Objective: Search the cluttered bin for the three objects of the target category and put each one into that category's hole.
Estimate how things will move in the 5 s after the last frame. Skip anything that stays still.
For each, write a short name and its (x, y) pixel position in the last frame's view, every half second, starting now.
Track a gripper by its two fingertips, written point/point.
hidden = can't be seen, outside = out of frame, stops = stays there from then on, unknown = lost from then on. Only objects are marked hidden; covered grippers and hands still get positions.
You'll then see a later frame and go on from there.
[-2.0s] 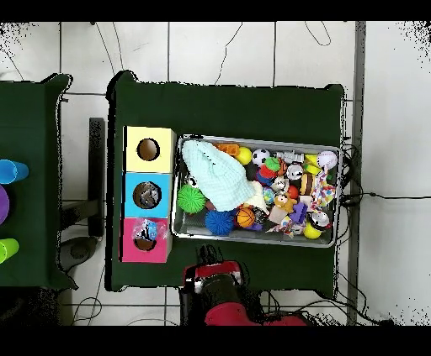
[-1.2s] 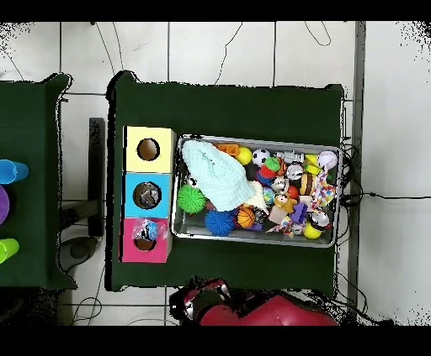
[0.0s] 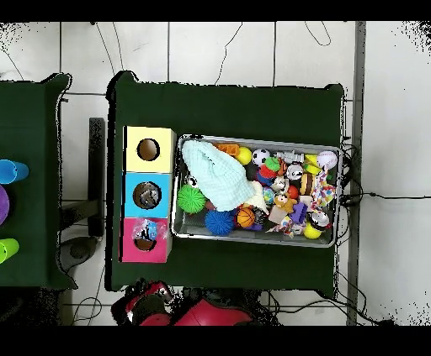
gripper: (143, 279)/(143, 279) (147, 278)/(147, 278) (148, 287)/(148, 287) (147, 291)/(147, 291) (136, 284)/(136, 284) (135, 282)/(135, 282) (141, 284)/(141, 284) (150, 279)/(150, 279) (150, 273)/(150, 273) (149, 271)/(149, 271) (143, 274)/(155, 267)

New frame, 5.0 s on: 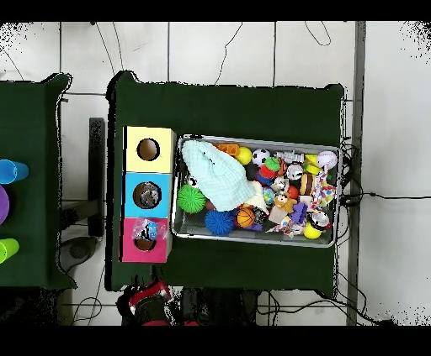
gripper: (143, 274)/(155, 267) (144, 274)/(156, 267) (141, 272)/(153, 265) (136, 273)/(148, 265) (138, 273)/(150, 266) (140, 272)/(152, 265) (140, 267)/(153, 261) (139, 265)/(151, 258) (142, 262)/(154, 256) (143, 256)/(155, 250) (145, 255)/(157, 250)

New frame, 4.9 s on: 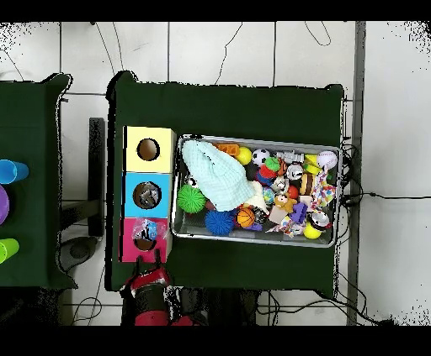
gripper: (145, 255)/(157, 250) (145, 255)/(157, 249) (148, 254)/(160, 249) (152, 252)/(164, 248) (156, 248)/(168, 245) (160, 245)/(173, 242) (159, 241)/(172, 238) (157, 232)/(170, 228) (156, 230)/(169, 226) (154, 228)/(167, 223) (153, 227)/(166, 222)

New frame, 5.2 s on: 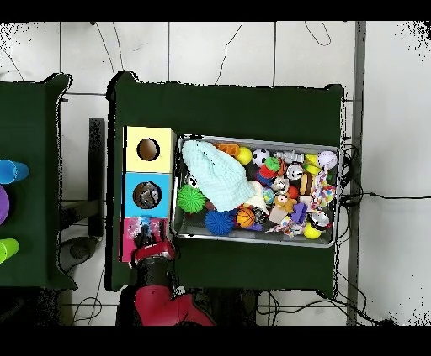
gripper: (151, 225)/(163, 220) (148, 221)/(159, 217) (152, 217)/(152, 217) (152, 217)/(152, 217) (153, 215)/(153, 215) (149, 209)/(149, 209) (153, 212)/(153, 212) (161, 225)/(161, 225) (160, 231)/(160, 231) (160, 238)/(160, 238) (166, 249)/(166, 249)

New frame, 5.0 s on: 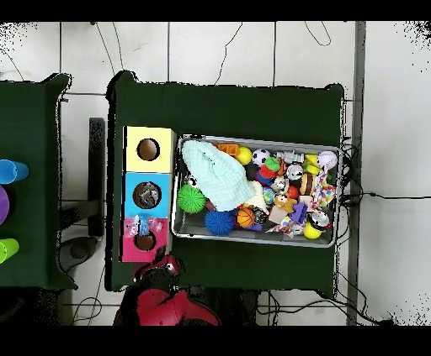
gripper: (165, 247)/(165, 247) (164, 253)/(164, 253) (157, 258)/(157, 258) (157, 259)/(157, 259) (154, 259)/(154, 259) (151, 260)/(151, 260) (149, 259)/(149, 259) (143, 256)/(143, 256) stops

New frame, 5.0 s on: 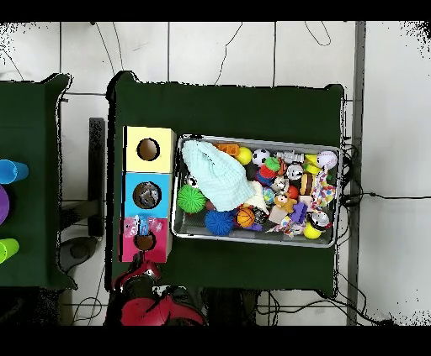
gripper: (142, 252)/(142, 252) (142, 251)/(142, 251) (142, 248)/(142, 248) (141, 245)/(141, 245) (141, 246)/(141, 246) (143, 242)/(143, 242) (147, 241)/(147, 241) (144, 237)/(144, 237) (141, 230)/(141, 230) stops

